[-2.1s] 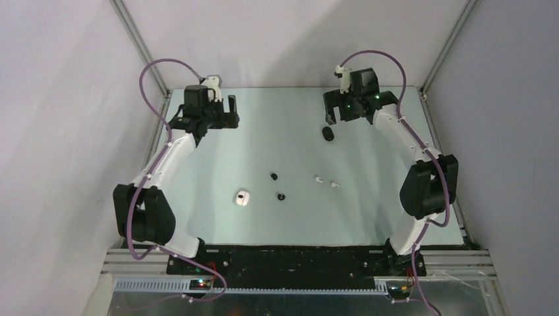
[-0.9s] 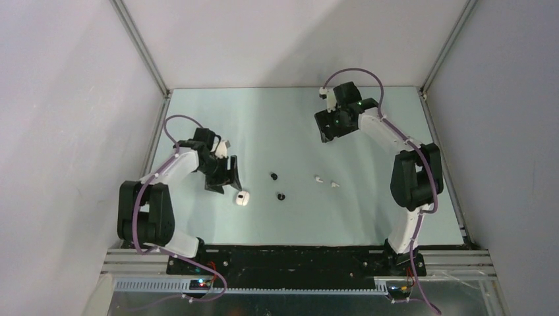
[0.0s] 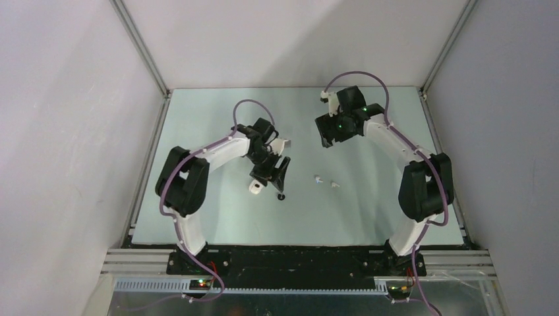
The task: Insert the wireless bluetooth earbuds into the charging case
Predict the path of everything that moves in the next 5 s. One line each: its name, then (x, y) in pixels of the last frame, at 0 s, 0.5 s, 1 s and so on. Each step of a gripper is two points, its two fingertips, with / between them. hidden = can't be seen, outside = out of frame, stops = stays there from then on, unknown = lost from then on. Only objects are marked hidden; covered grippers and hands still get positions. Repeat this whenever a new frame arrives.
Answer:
white charging case: (256, 186) (256, 186) (255, 187) (254, 187) (251, 187) (247, 186) (247, 186) (247, 186) (262, 170) (285, 129) (289, 104)
robot's left gripper: (268, 185)/(282, 190) (213, 159)/(231, 155) (190, 164)/(208, 154) (187, 165)/(204, 155) (186, 167)/(204, 157) (187, 168)/(204, 158) (186, 169)/(203, 158) (187, 168)/(206, 159) (188, 166)/(207, 157) (239, 120)/(254, 118) (274, 93)/(284, 100)
robot's right gripper: (324, 145)/(342, 136) (297, 165)/(298, 148) (273, 184)/(265, 164) (260, 185)/(252, 171) (257, 191)/(245, 175) (248, 193)/(237, 177) (253, 189)/(245, 173) (255, 194)/(247, 179) (257, 187)/(254, 178) (291, 125)/(294, 112) (289, 107)/(294, 94)

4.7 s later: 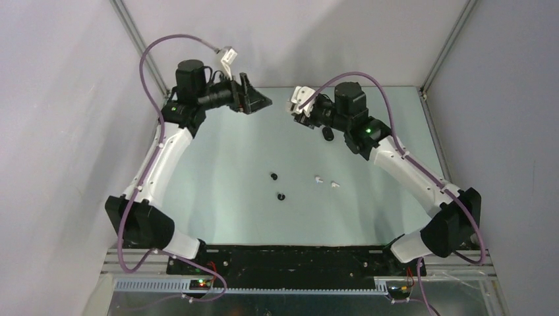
white charging case: (293, 108) (287, 100) (283, 98) (281, 98) (278, 113) (275, 117) (272, 114) stops
robot's left gripper: (259, 97)/(272, 101) (277, 96)/(286, 103) (281, 97)/(286, 101) (284, 100)/(286, 102) (277, 117)/(278, 121) (274, 117)/(275, 122) (273, 115)/(274, 120) stops
robot's right gripper: (293, 112)/(298, 99) (286, 102)/(291, 89) (283, 103)/(288, 90) (282, 106)/(288, 91) (296, 114)/(304, 87) (278, 135)/(281, 115) (277, 117)/(282, 100) (279, 110)/(285, 95) (284, 99)/(293, 84) (282, 114)/(287, 97) (280, 112)/(286, 95)

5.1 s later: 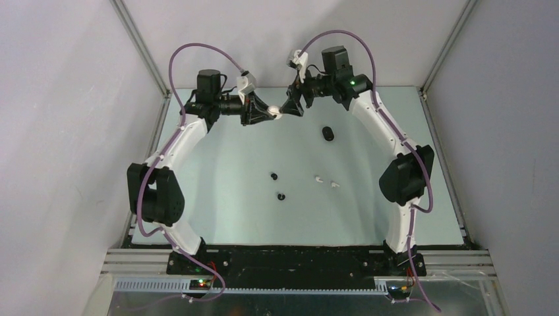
robot's left gripper: (274, 113)/(275, 117) (274, 113)/(275, 117) (274, 114)/(274, 117) (273, 111)/(273, 114) (268, 110)/(269, 113) stops
robot's right gripper: (281, 110)/(287, 94) (281, 104)/(289, 88) (281, 105)/(288, 88) (313, 132)/(321, 115) (334, 165)/(334, 154) (335, 176)/(332, 168) (334, 181)/(330, 174) (333, 186)/(330, 180) stops

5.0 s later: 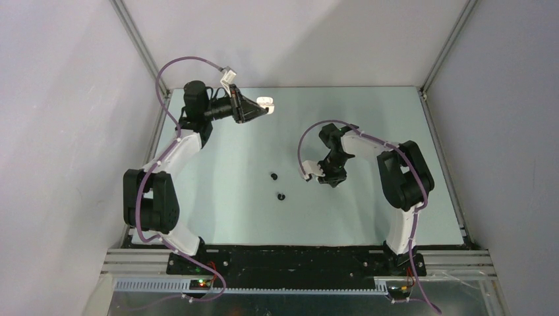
white charging case: (266, 106) (270, 97) (283, 93) (287, 96) (286, 99) (281, 99) (280, 97) (280, 98) (281, 99) (281, 100) (271, 101)
robot's left gripper: (264, 108)/(266, 110) (265, 107)/(266, 108) (282, 96)/(284, 98) (287, 100)/(288, 102) (286, 104)/(287, 106) (282, 103)/(283, 107) (282, 102)/(283, 105) (282, 102)/(283, 105) (282, 103)/(283, 107) (281, 103)/(283, 107) (271, 102)/(273, 105)
robot's right gripper: (333, 186)/(331, 183) (330, 158)/(329, 155) (310, 93)/(313, 89) (296, 83)/(298, 80) (287, 86)/(289, 82) (287, 93)/(289, 89) (285, 93)/(287, 89) (285, 97)/(286, 93) (283, 101)/(287, 89) (283, 92)/(292, 70) (309, 132)/(316, 110)

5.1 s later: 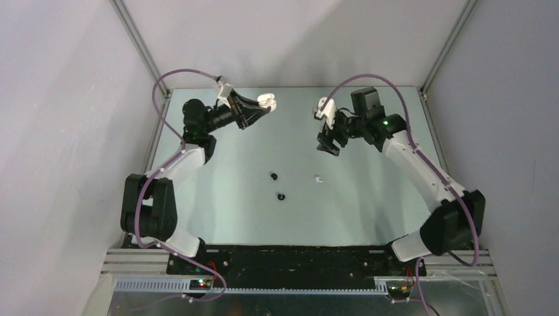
white charging case: (267, 102) (259, 108) (257, 112) (257, 112) (257, 112) (257, 114) stops
robot's left gripper: (266, 105)/(268, 108) (258, 111)/(260, 114) (256, 115)/(259, 118) (256, 115)/(258, 118) (255, 115)/(258, 118) (256, 118)/(258, 120) stops
robot's right gripper: (317, 148)/(322, 129) (327, 174)/(326, 161) (323, 180)/(320, 168) (320, 179)/(317, 167) (316, 185)/(314, 173) (319, 173)/(318, 167) (318, 176)/(316, 170) (318, 180)/(315, 174) stops

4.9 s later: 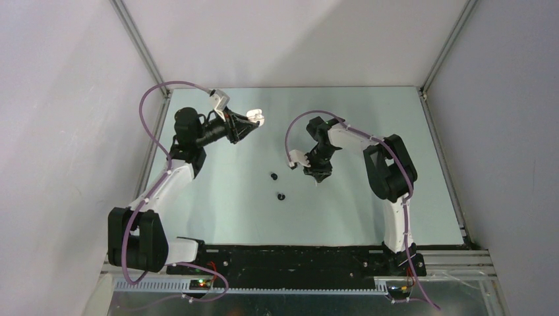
white charging case: (256, 117) (256, 117) (264, 119) (279, 138) (278, 140) (273, 136) (273, 136) (273, 137) stops
robot's left gripper: (254, 121)/(257, 123) (255, 121)/(257, 124) (264, 122)/(266, 125) (277, 141)/(279, 145) (277, 143)/(279, 148) (273, 139)/(277, 143) (274, 140)/(277, 144) (274, 140)/(277, 145) stops
robot's right gripper: (318, 182)/(316, 178) (320, 179)/(319, 176) (309, 117)/(309, 113) (295, 123)/(296, 120) (288, 133)/(289, 129) (281, 130)/(282, 127) (278, 135)/(278, 132) (274, 137)/(274, 134) (273, 140)/(272, 137) (274, 142)/(272, 138) (278, 144)/(274, 138)

